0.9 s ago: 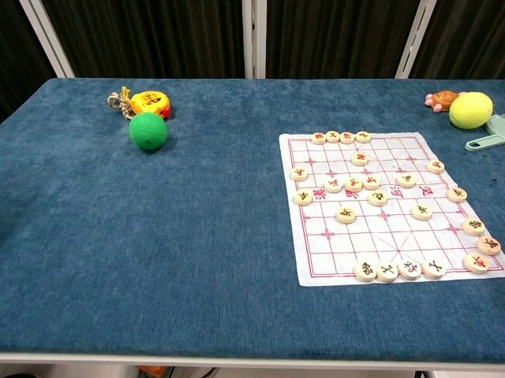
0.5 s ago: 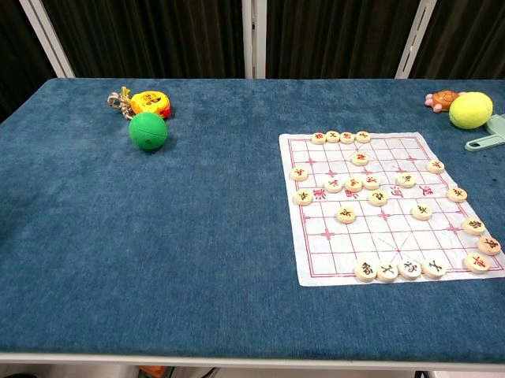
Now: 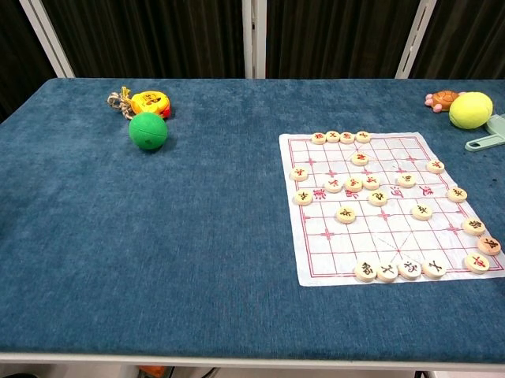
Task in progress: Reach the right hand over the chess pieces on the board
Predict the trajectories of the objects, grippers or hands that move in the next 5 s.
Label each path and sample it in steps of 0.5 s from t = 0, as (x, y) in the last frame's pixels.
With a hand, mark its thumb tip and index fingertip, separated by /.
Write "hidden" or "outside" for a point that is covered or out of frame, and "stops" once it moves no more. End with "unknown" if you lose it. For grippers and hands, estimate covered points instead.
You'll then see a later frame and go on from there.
round wooden chess piece with black character: (488, 246) (488, 246) (488, 246) (488, 246) (488, 246) (492, 248) (486, 227) (433, 219) (380, 229) (380, 242) (376, 250)
right robot hand: outside (503, 232)/(487, 195) (503, 242)/(473, 206) (503, 254)/(464, 226) (503, 258)/(473, 234) (502, 259)/(478, 240) (494, 237)/(472, 220) (443, 230)/(420, 212) (390, 239)/(368, 224) (390, 250)/(367, 237) (391, 256)/(357, 235)

